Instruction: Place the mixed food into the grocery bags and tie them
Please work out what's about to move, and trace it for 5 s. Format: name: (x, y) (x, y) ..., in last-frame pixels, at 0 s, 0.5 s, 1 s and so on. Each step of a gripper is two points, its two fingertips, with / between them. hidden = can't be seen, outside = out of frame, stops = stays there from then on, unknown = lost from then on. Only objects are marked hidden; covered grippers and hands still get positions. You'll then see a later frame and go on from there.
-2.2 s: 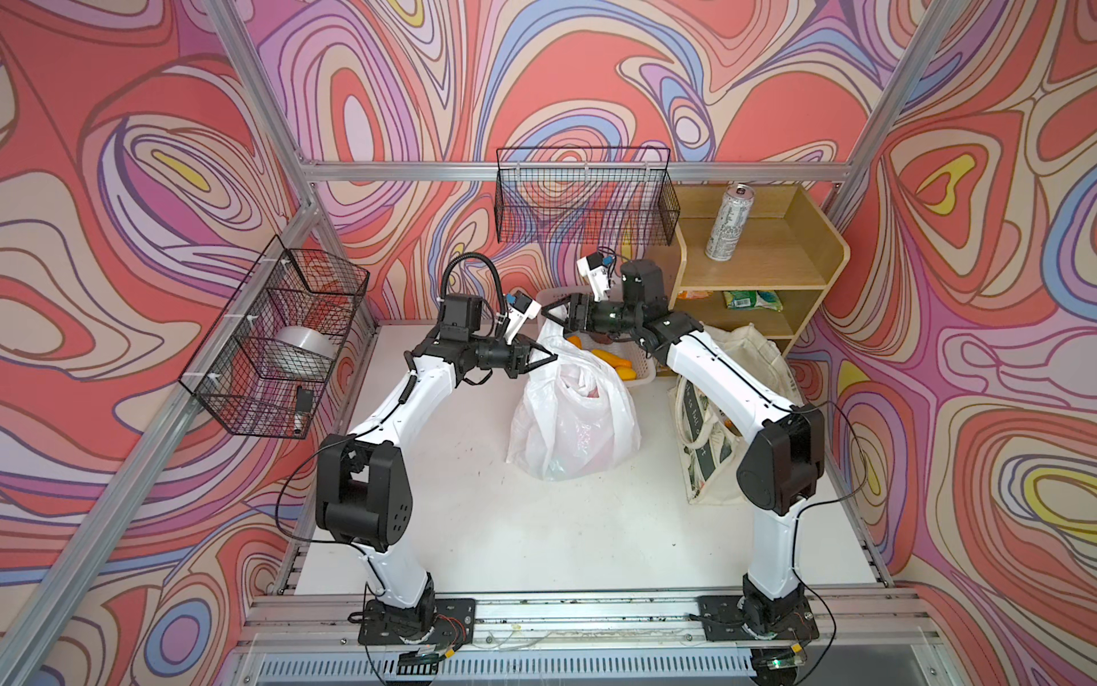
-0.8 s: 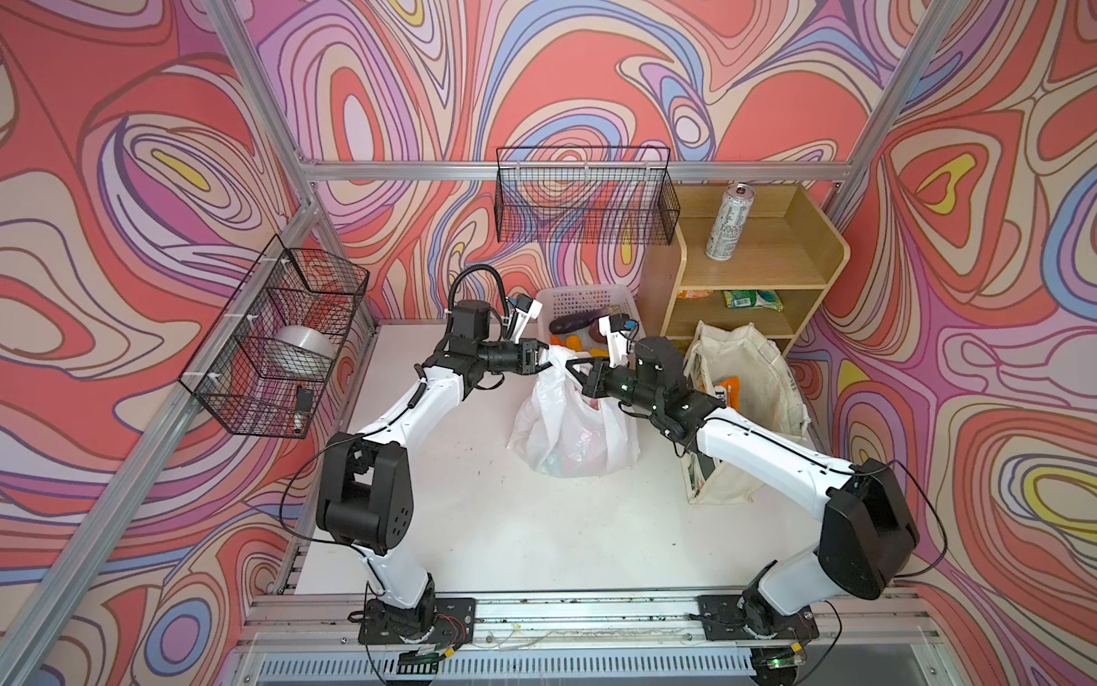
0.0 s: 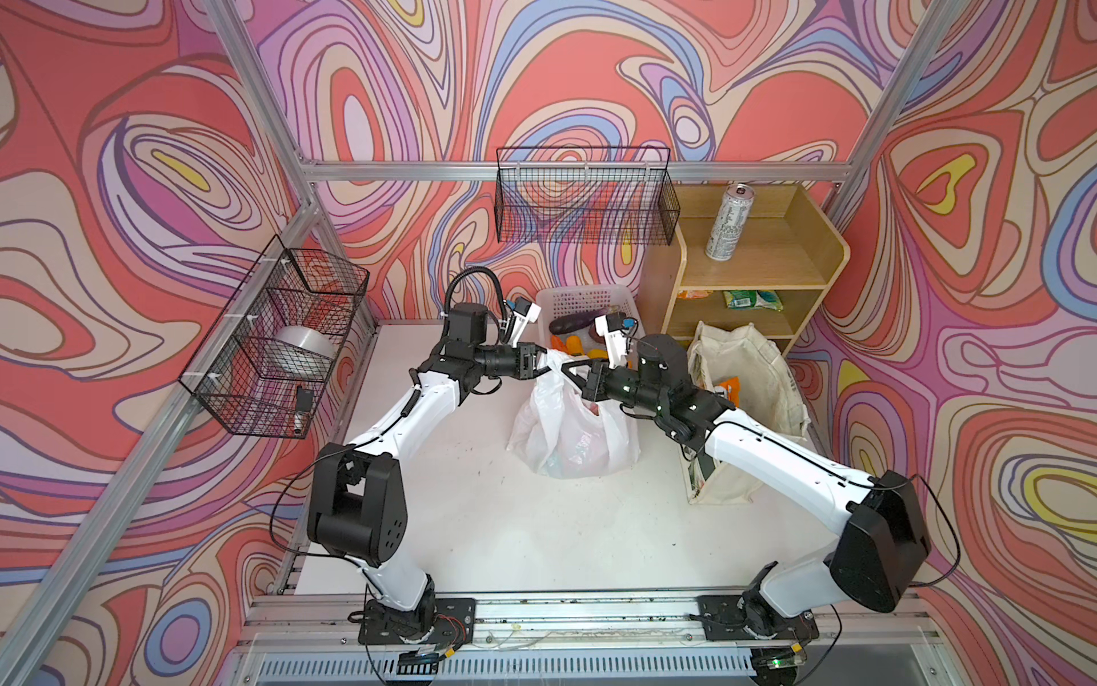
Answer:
robot's left gripper: (562, 359)/(562, 359) (560, 368)/(561, 368) (546, 374)/(553, 376) (518, 377)/(534, 382) (516, 365)/(534, 375) (540, 364)/(556, 374) (553, 389)/(556, 391) (547, 387)/(547, 387) (552, 372)/(553, 372) (556, 380)/(556, 381) (558, 380)/(558, 381)
robot's right gripper: (562, 370)/(562, 370) (559, 383)/(560, 383) (558, 397)/(558, 397) (558, 402)/(559, 402) (558, 404)/(558, 404) (558, 403)/(558, 403) (558, 404)/(558, 404) (576, 388)/(591, 389) (565, 402)/(577, 409) (563, 358)/(575, 368) (582, 370)/(592, 381)

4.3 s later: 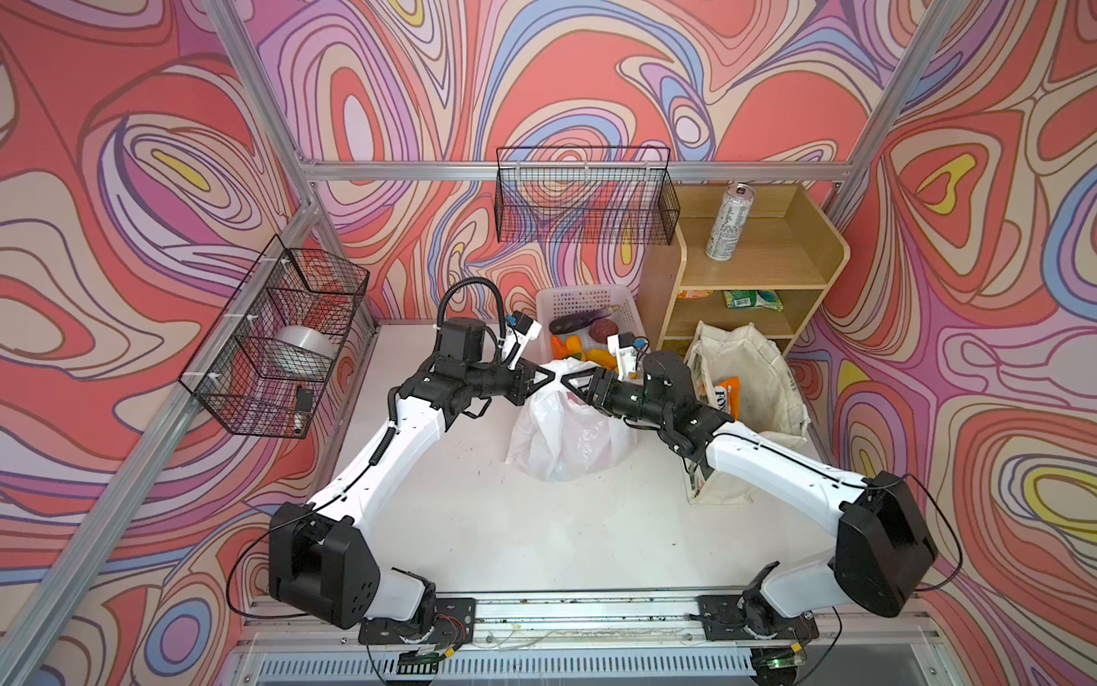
robot's left gripper: (553, 376)/(554, 376) (556, 383)/(557, 384) (556, 377)/(557, 378) (557, 382)/(558, 382) (561, 393)/(562, 394) (569, 404)/(570, 405) (532, 386)/(552, 398) (553, 396)/(566, 403) (573, 407)/(578, 409) (580, 409)/(589, 413) (527, 398)/(545, 404)
robot's right gripper: (562, 379)/(574, 387) (571, 372)/(582, 382) (578, 371)/(586, 385) (558, 370)/(563, 389) (548, 364)/(548, 384) (542, 374)/(542, 374) (564, 365)/(563, 366) stops

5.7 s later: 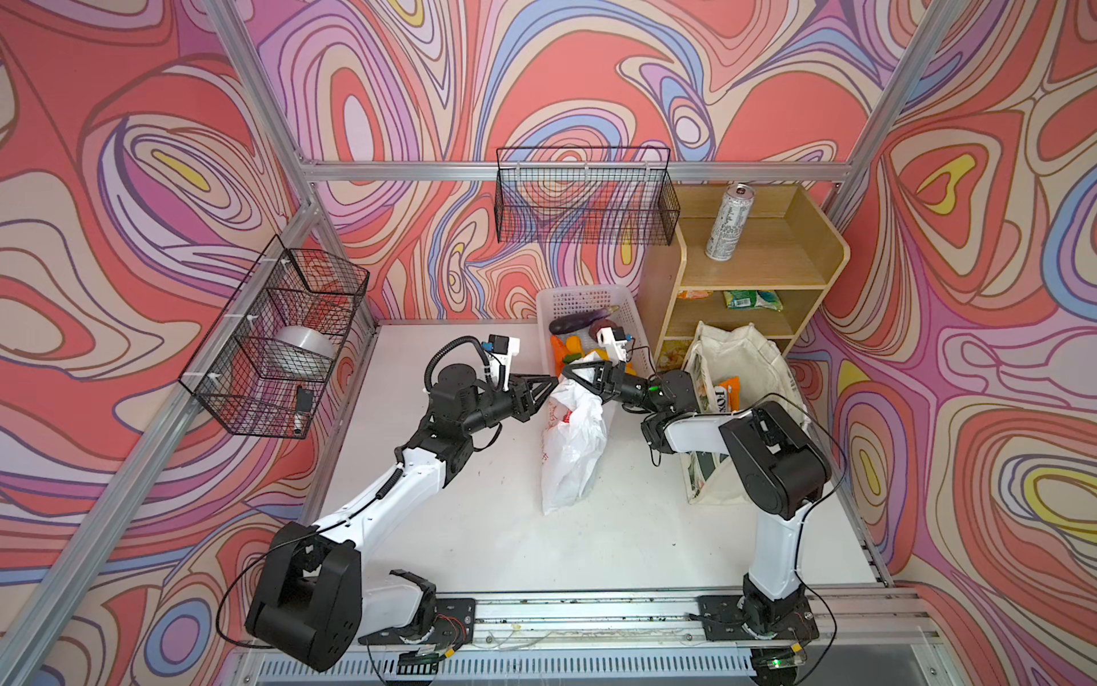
robot's left gripper: (551, 379)/(558, 381) (571, 394)/(576, 396) (568, 389)/(575, 391) (565, 381)/(571, 381) (571, 384)/(577, 385) stops
robot's right gripper: (564, 368)/(563, 370) (564, 369)/(563, 370) (564, 369)/(563, 370) (564, 369)/(563, 370) (564, 368)/(563, 370) (567, 364)/(564, 368) (573, 366)/(567, 373) (586, 378)/(580, 386) (604, 395)/(607, 399) (589, 418)/(595, 421) (586, 408)/(593, 410)

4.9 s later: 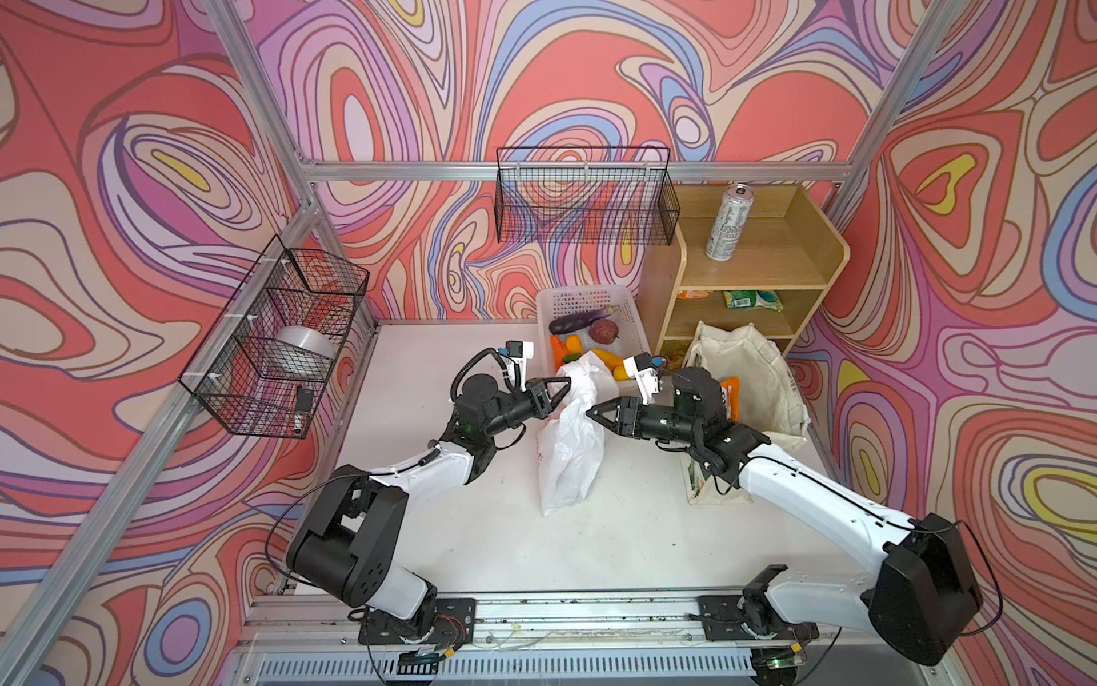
white plastic grocery bag: (573, 439) (574, 439) (574, 433) (574, 425) (571, 418) (563, 427) (524, 429) (524, 429) (524, 429) (527, 431) (538, 425)
robot's left gripper: (574, 381)/(574, 381) (573, 380)/(574, 380) (556, 371)/(556, 371) (529, 366)/(529, 366) (502, 370)/(503, 370) (488, 395)/(488, 395) (440, 386)/(440, 386) (442, 386)/(443, 386) (443, 385)/(443, 384) (444, 385)/(444, 385) (462, 377)/(463, 377)
robot's right gripper: (587, 412)/(594, 414) (589, 404)/(590, 405) (614, 403)/(615, 403) (627, 392)/(627, 392) (635, 384)/(635, 384) (647, 395)/(648, 395) (685, 385)/(685, 385) (595, 373)/(608, 385) (556, 402)/(568, 416) (554, 409)/(555, 411) (584, 388)/(585, 388)

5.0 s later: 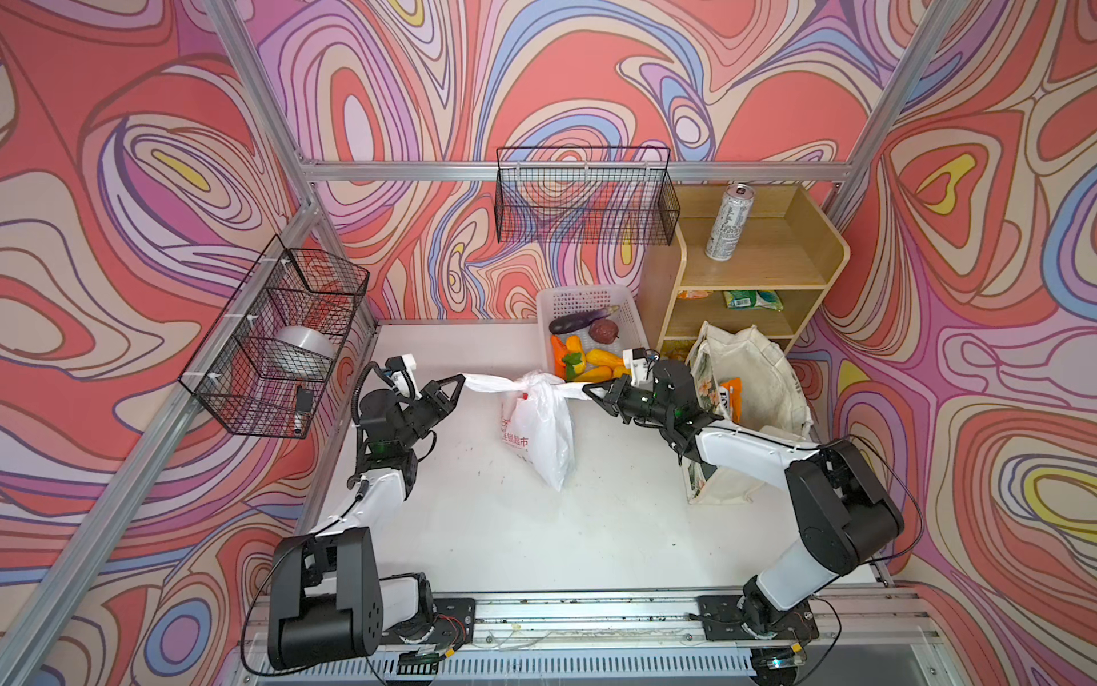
white plastic grocery bag: (538, 425) (547, 409) (547, 423) (547, 422) (550, 423) (550, 422) (549, 416) (553, 411) (557, 410) stops
robot's left gripper: (462, 377)/(463, 377) (518, 342)/(518, 342) (537, 348)/(538, 348) (539, 348)/(539, 348) (546, 351)/(547, 351) (553, 348)/(553, 348) (548, 343)/(558, 340) (510, 346)/(527, 345) (539, 376)/(559, 383) (560, 377)/(561, 378) (561, 375)/(562, 375)
robot's right gripper: (584, 388)/(585, 388) (557, 345)/(558, 345) (536, 374)/(537, 374) (537, 370)/(550, 372) (540, 372)/(556, 375) (533, 369)/(548, 371) (546, 363)/(547, 363) (557, 353)/(558, 353) (555, 357)/(555, 357) (551, 352)/(553, 353) (575, 323)/(592, 330)

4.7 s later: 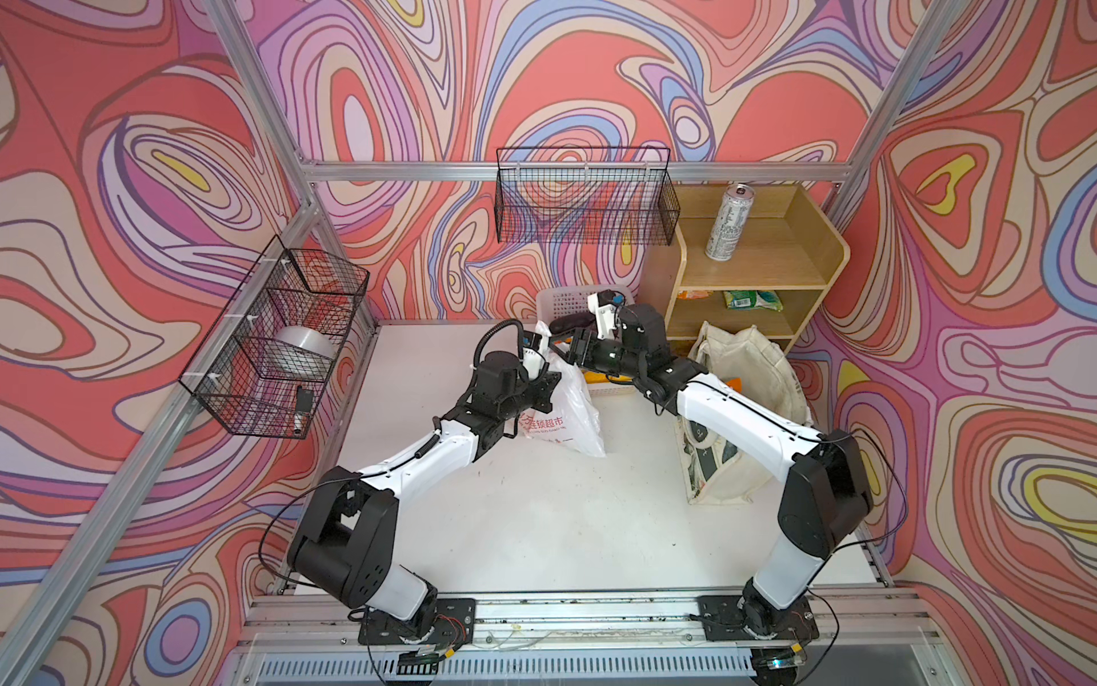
robot's left gripper: (560, 374)/(561, 375) (564, 376)/(564, 377) (567, 378)/(567, 378) (574, 384)/(575, 384) (579, 382)/(580, 383) (580, 387)/(581, 388) (579, 392)/(579, 393) (567, 383)/(568, 384) (564, 378)/(565, 378) (545, 395)/(567, 410) (482, 390)/(522, 397)
robot's right gripper: (549, 340)/(564, 345) (581, 333)/(599, 339) (573, 357)/(593, 366) (578, 344)/(578, 344) (567, 353)/(572, 353) (553, 360)/(564, 358) (557, 361)/(564, 361) (585, 339)/(601, 340) (679, 316)/(699, 326) (589, 378)/(610, 380) (568, 382)/(596, 381)

